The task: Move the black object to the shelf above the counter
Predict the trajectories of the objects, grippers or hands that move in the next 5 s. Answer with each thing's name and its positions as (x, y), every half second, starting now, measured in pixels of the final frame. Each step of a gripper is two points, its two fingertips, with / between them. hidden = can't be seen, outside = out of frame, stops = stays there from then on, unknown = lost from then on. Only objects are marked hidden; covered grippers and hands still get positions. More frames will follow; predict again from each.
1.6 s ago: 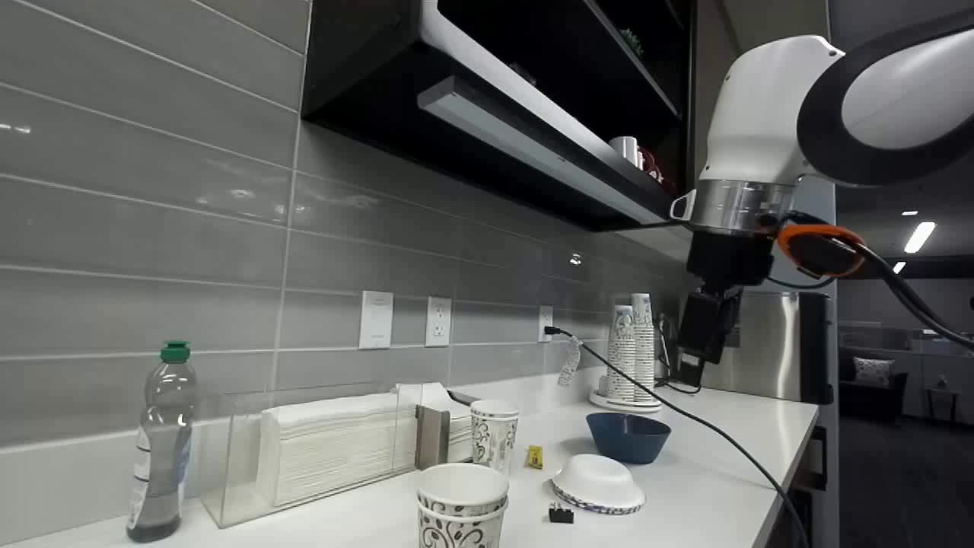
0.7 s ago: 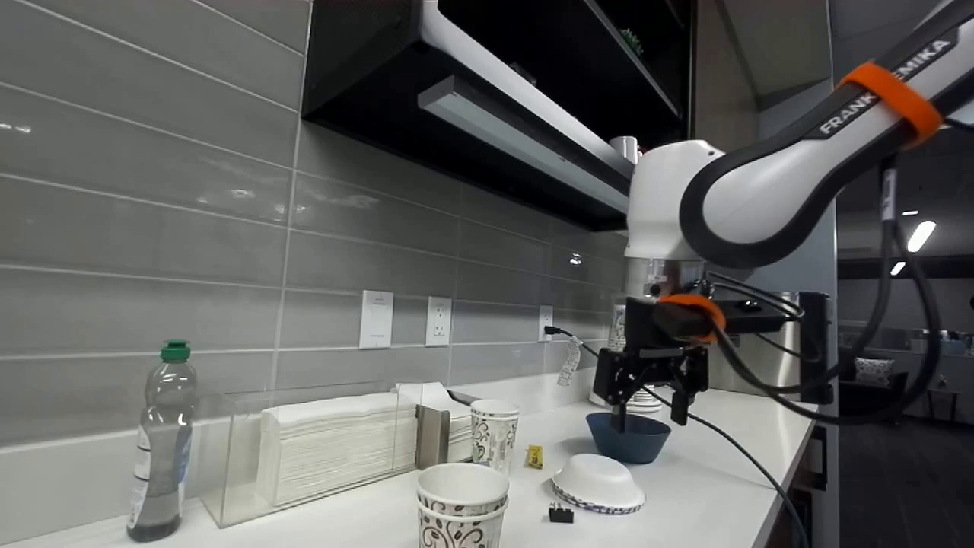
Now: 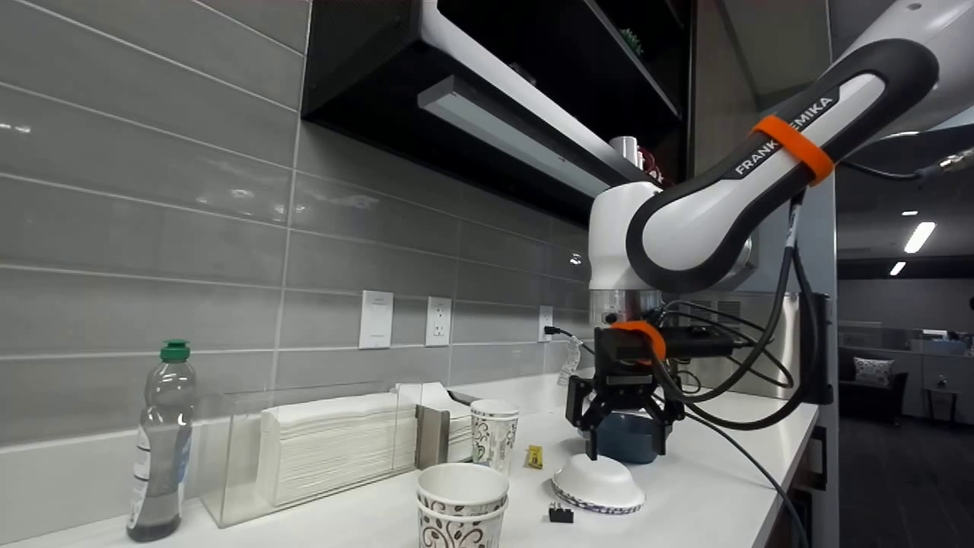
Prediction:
black binder clip: (560, 515) (560, 515) (560, 515) (560, 515) (560, 514) (561, 514) (564, 505) (584, 442) (603, 380) (621, 327) (607, 289)
gripper: (656, 451)/(594, 456) (625, 489)/(562, 479) (599, 513)/(538, 504) (594, 510)/(536, 502) (590, 513)/(538, 511) (576, 521)/(548, 521) (573, 517)/(551, 518) (550, 480)/(529, 477) (583, 388)/(563, 383) (639, 330)/(621, 326) (612, 300)/(594, 293)

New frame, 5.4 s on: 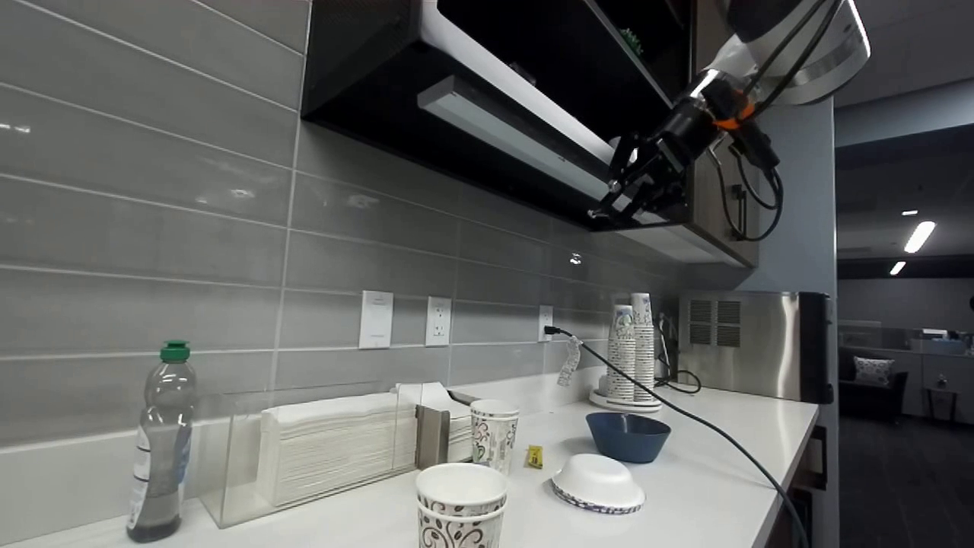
black binder clip: (601, 215) (617, 167) (614, 126) (611, 98) (604, 80) (586, 88) (579, 79) (569, 84) (561, 95) (558, 96) hidden
gripper: (617, 226)/(603, 212) (633, 184)/(625, 170) (616, 127)/(610, 112) (611, 93)/(607, 78) (605, 92)/(600, 78) (585, 106)/(579, 94) (578, 98)/(572, 86) (570, 98)/(564, 87) (562, 109)/(556, 99) (568, 113)/(556, 94) (583, 102)/(568, 72)

